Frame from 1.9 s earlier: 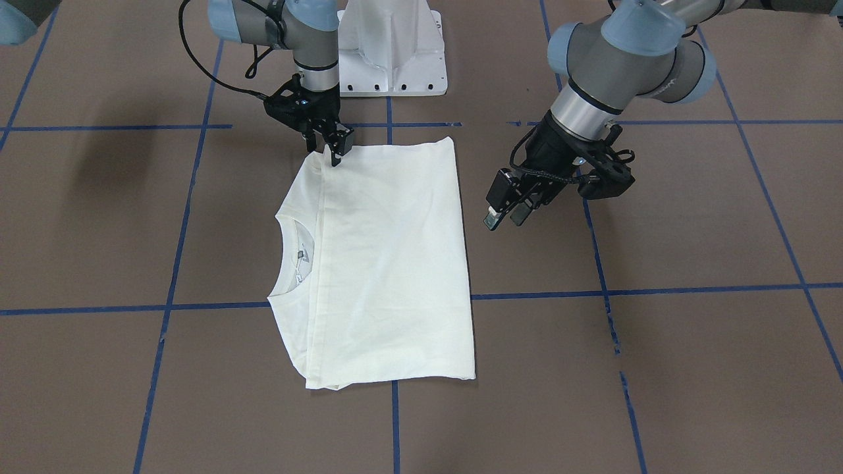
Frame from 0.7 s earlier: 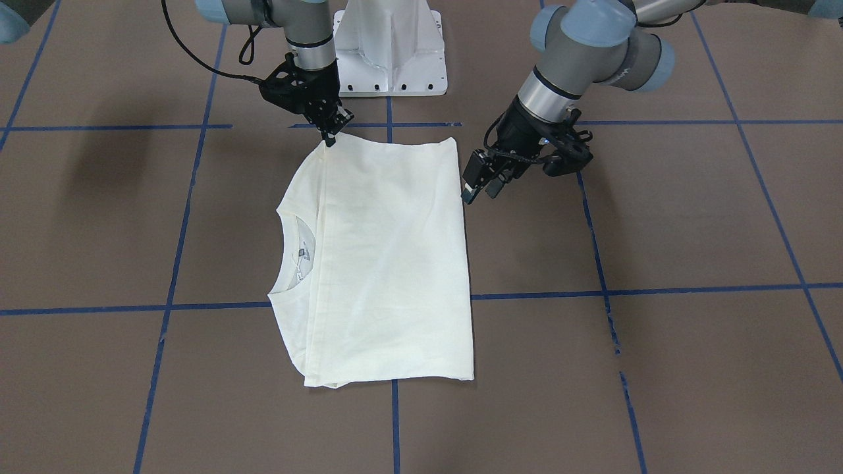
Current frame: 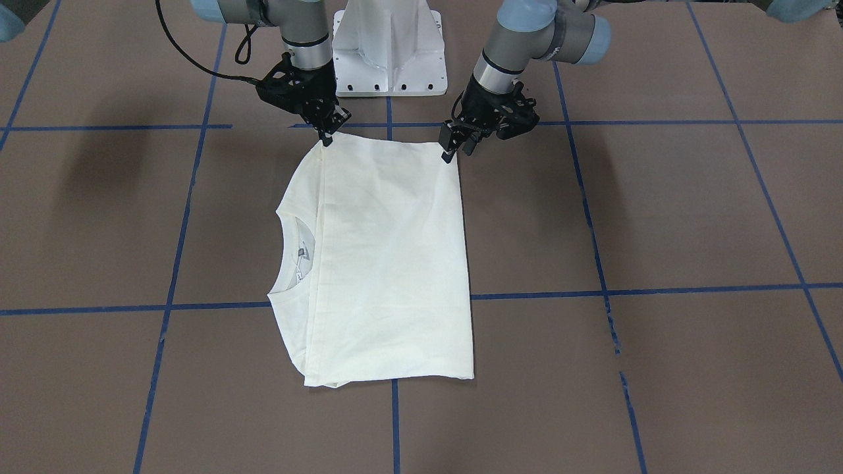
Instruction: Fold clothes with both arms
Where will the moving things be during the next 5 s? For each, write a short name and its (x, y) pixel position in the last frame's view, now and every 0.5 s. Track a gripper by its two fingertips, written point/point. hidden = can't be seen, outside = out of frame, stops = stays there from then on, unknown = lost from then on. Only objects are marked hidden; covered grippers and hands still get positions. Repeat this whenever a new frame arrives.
white T-shirt: (379, 261) (379, 259) (379, 256) (379, 254) (377, 225) (374, 199) (374, 219) (374, 237) (377, 241) (379, 244) (381, 247)
robot's left gripper: (465, 155)/(446, 161) (462, 155)/(446, 161) (457, 154)/(447, 158) (445, 144)/(445, 144) (443, 83)/(443, 83) (431, 110)/(431, 110) (443, 176)/(442, 176) (451, 229)/(451, 229) (453, 266)/(452, 266) (494, 258)/(476, 256) (486, 259)/(486, 259)
robot's right gripper: (327, 145)/(327, 144) (328, 144)/(327, 144) (329, 144)/(328, 144) (330, 139)/(329, 139) (322, 87)/(322, 87) (318, 122)/(317, 122) (321, 180)/(321, 180) (315, 225)/(314, 225) (313, 254)/(312, 254) stops

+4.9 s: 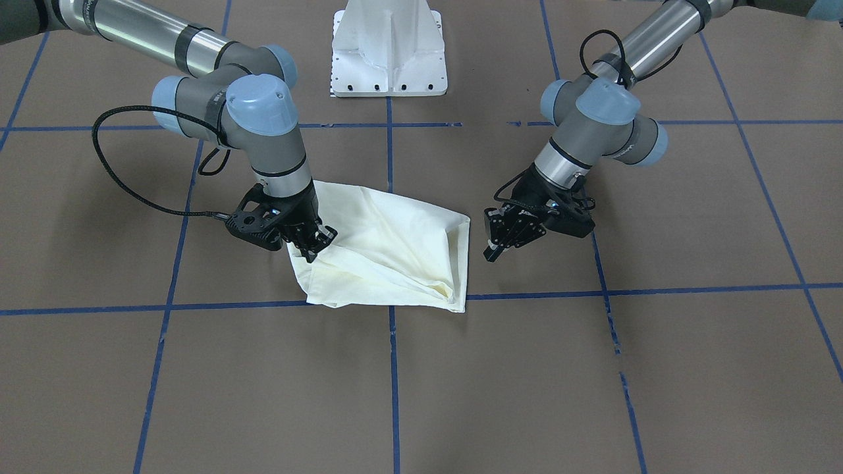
robot's left gripper: (487, 259)/(487, 259) (468, 255)/(468, 255) (442, 214)/(442, 214) (444, 177)/(444, 177) (449, 177)/(449, 177) (440, 206)/(439, 206) (431, 214)/(431, 214) (438, 202)/(438, 202) (448, 189)/(448, 189) (477, 170)/(477, 170) (605, 175)/(604, 175)
robot's right gripper: (311, 259)/(310, 259) (312, 259)/(311, 259) (315, 259)/(314, 259) (316, 261)/(316, 261) (309, 272)/(303, 269) (330, 276)/(295, 264) (337, 270)/(296, 256) (339, 268)/(297, 255) (339, 267)/(297, 253) (303, 262)/(262, 248) (165, 255)/(122, 244)

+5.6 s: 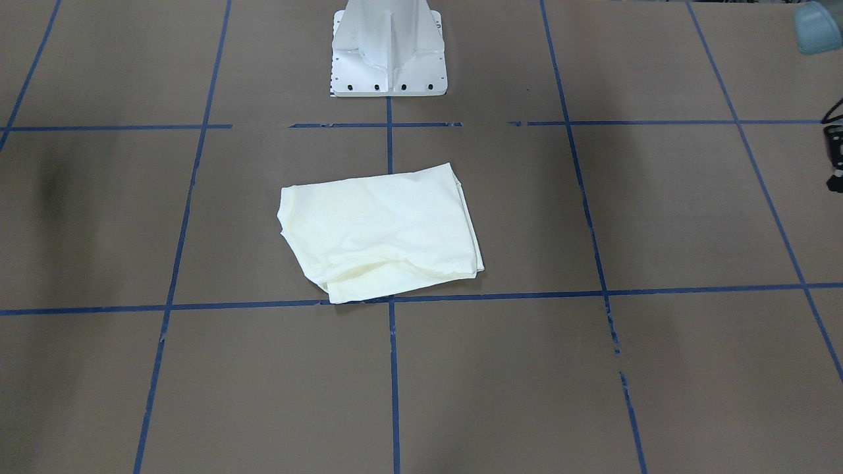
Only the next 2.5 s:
robot's left gripper: (831, 189)/(829, 189) outside/(828, 146) outside/(821, 143) outside/(822, 139) outside/(820, 129) outside/(818, 121)

